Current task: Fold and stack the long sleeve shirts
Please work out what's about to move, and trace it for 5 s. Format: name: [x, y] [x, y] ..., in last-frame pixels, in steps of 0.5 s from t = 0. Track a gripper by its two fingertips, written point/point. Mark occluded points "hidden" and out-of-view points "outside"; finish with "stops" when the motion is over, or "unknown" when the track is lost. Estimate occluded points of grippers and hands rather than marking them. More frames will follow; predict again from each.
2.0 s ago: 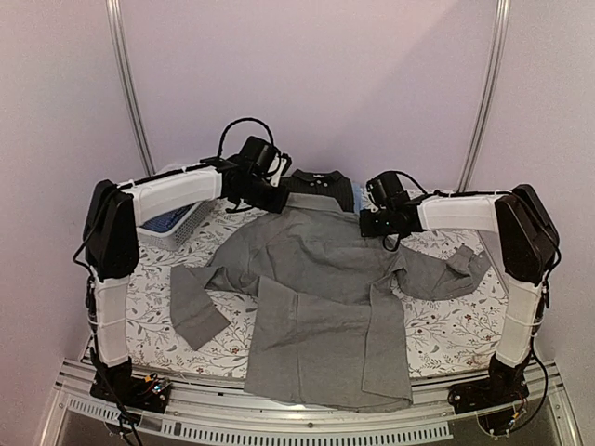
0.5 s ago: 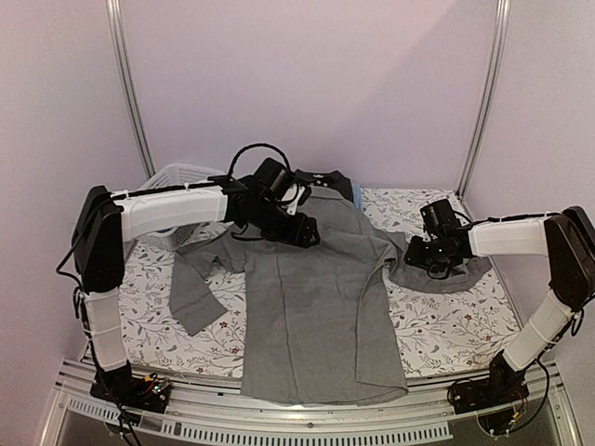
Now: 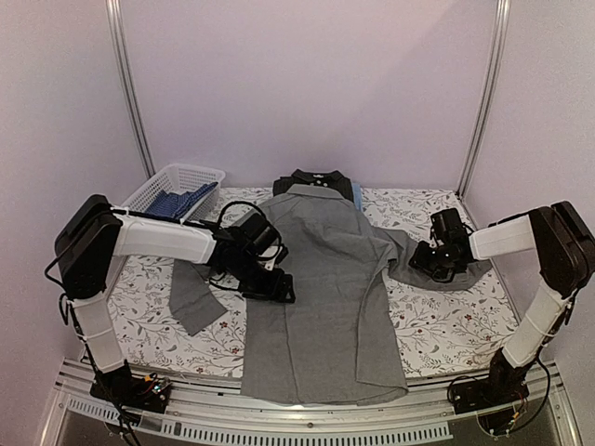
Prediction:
robot's left gripper: [270, 298]/[294, 301] [261, 304]/[285, 308] [254, 303]/[278, 306] [244, 302]/[268, 305] [240, 302]/[264, 305] [236, 302]/[260, 305] [239, 296]/[263, 299] [250, 274]/[274, 277] stops
robot's right gripper: [411, 262]/[422, 267] [418, 252]/[429, 258] [423, 241]/[435, 246] [423, 236]/[436, 240] [426, 240]/[439, 245] [427, 230]/[440, 234] [431, 228]/[448, 234] [383, 230]/[399, 232] [352, 308]/[365, 309] [359, 313]/[373, 315] [383, 321]/[401, 324]

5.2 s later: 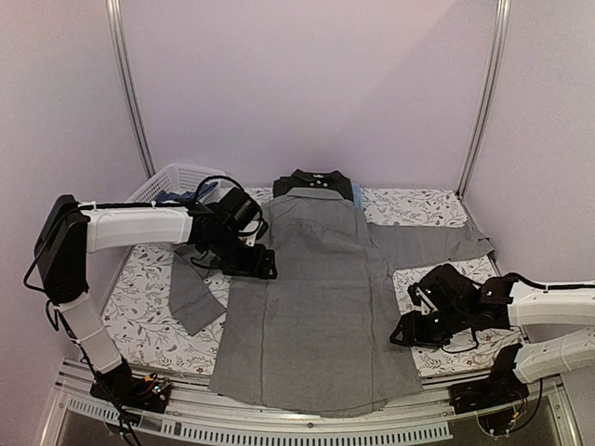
robot's left gripper: [250, 274]/[276, 277] [254, 270]/[280, 272] [257, 267]/[282, 269] [257, 267]/[282, 269] [257, 271]/[282, 273] [289, 296]/[310, 300] [329, 349]/[343, 355] [344, 362]/[352, 366] [351, 358]/[351, 358] [357, 347]/[357, 347] [356, 341]/[356, 341]
robot's right gripper: [391, 339]/[409, 341] [407, 375]/[420, 375] [411, 384]/[422, 386] [415, 372]/[415, 372] [351, 355]/[352, 355] [339, 335]/[355, 334] [393, 267]/[408, 272] [410, 252]/[425, 258] [440, 240]/[454, 247] [471, 220]/[490, 235] [459, 230]/[476, 243]

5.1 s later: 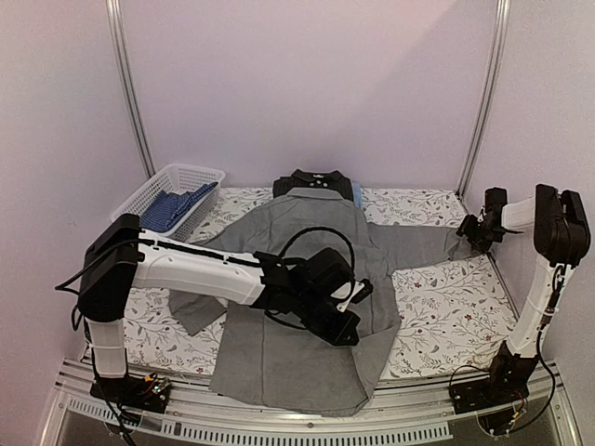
grey long sleeve shirt: [307, 292] [306, 292] [304, 292] [299, 292] [291, 292] [286, 292] [284, 293] [281, 294] [279, 295] stops
robot's left gripper: [356, 340]/[356, 340] [355, 340]/[355, 340] [358, 339]/[358, 339] [352, 338]/[352, 338] [337, 353]/[337, 353] [324, 375]/[324, 375] [322, 383]/[322, 383] [322, 391]/[322, 391] [314, 396]/[314, 396] [295, 363]/[307, 367] [245, 274]/[260, 269]
robot's right gripper: [458, 232]/[472, 243] [456, 231]/[457, 231] [444, 191]/[444, 191] [417, 189]/[417, 189] [346, 146]/[346, 146] [298, 152]/[298, 152] [278, 162]/[278, 162] [263, 173]/[263, 173] [254, 182]/[254, 182] [257, 199]/[257, 199] [269, 230]/[274, 229]

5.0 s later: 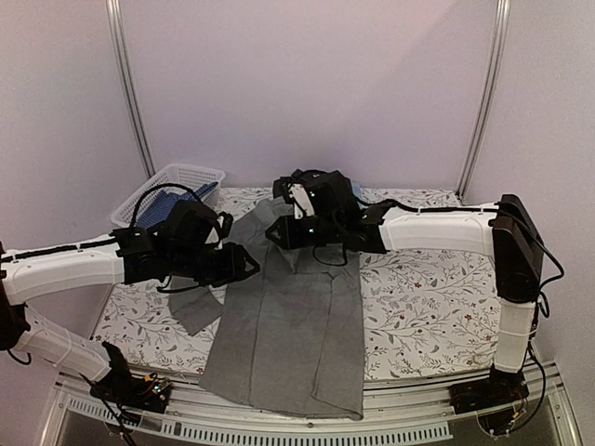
robot's left gripper: [244, 272]/[258, 268] [236, 268]/[251, 263] [243, 255]/[259, 251] [232, 264]/[250, 260] [225, 271]/[245, 267] [236, 266]/[243, 265] [241, 259]/[242, 259] [236, 258]/[244, 256] [241, 252]/[241, 252] [227, 239]/[227, 239] [212, 232]/[212, 232]
robot's right gripper: [266, 235]/[274, 234] [315, 213]/[337, 213] [347, 214]/[362, 218] [351, 216]/[364, 221] [348, 208]/[361, 212] [351, 213]/[364, 217] [350, 208]/[361, 211] [350, 211]/[359, 214] [351, 209]/[357, 210] [350, 210]/[360, 212] [350, 202]/[361, 205]

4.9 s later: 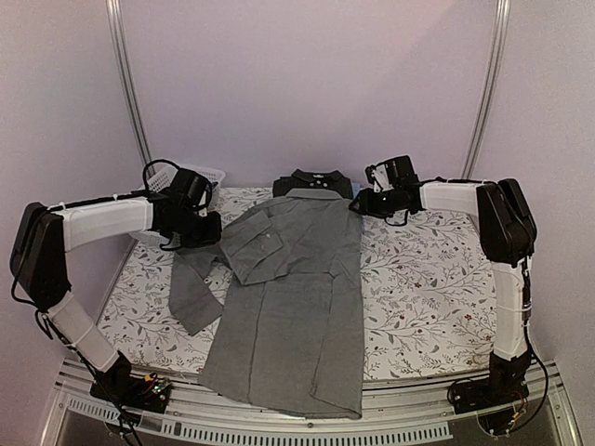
robot's left gripper: [217, 238]/[217, 238] [202, 221]/[202, 221] [205, 223]/[205, 223] [206, 223]/[206, 223] [207, 223]/[207, 223] [206, 220]/[206, 220] [206, 221]/[206, 221] [207, 221]/[207, 221] [204, 222]/[204, 222] [201, 228]/[201, 228] [212, 225]/[212, 225]
robot's right gripper: [351, 207]/[362, 209] [345, 204]/[356, 206] [352, 211]/[366, 214] [355, 201]/[363, 204] [352, 196]/[352, 196] [352, 186]/[352, 186] [349, 196]/[361, 199] [353, 203]/[359, 204] [356, 187]/[356, 187] [352, 197]/[362, 199] [341, 216]/[356, 217]

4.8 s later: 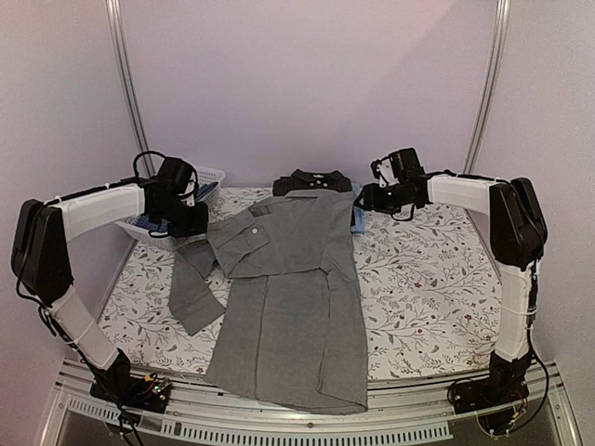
robot's left gripper: [204, 230]/[204, 230] [217, 223]/[217, 223] [220, 223]/[220, 223] [222, 224]/[222, 224] [223, 224]/[223, 224] [223, 224]/[223, 224] [238, 221]/[238, 221] [259, 229]/[259, 229] [265, 241]/[265, 241] stops
robot's right gripper: [354, 204]/[368, 206] [327, 274]/[342, 271] [314, 370]/[333, 364] [311, 384]/[324, 381] [319, 388]/[319, 388] [311, 400]/[311, 400] [305, 370]/[327, 362] [311, 222]/[327, 222] [289, 215]/[301, 211] [297, 247]/[304, 243] [295, 254]/[302, 250]

